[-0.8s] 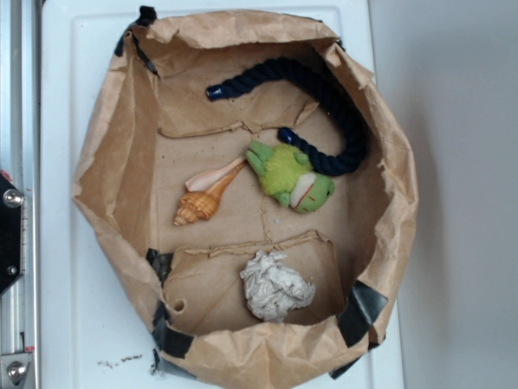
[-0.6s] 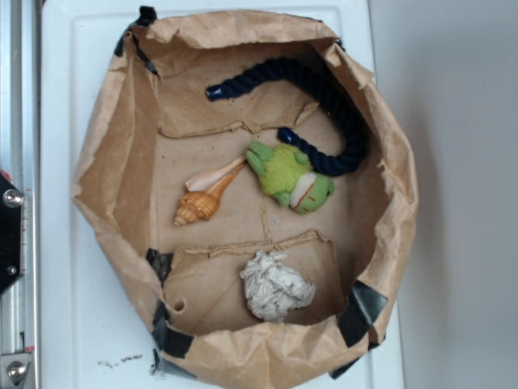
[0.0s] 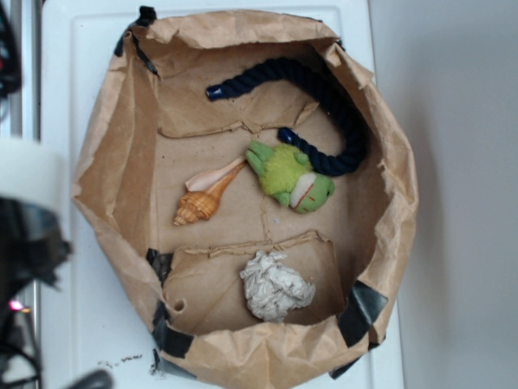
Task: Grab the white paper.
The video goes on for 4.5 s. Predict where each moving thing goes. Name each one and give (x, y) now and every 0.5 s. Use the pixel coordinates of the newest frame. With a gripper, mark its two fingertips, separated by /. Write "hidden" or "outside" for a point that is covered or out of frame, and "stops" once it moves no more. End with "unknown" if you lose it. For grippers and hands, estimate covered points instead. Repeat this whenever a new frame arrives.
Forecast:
black robot gripper: outside (131, 204)/(122, 268) (179, 172)/(168, 229) (227, 140)/(213, 190) (236, 166)/(223, 224) (235, 207)/(223, 276) (235, 247)/(223, 328) (262, 267)/(252, 348) (279, 263)/(270, 340) (279, 254)/(271, 328)

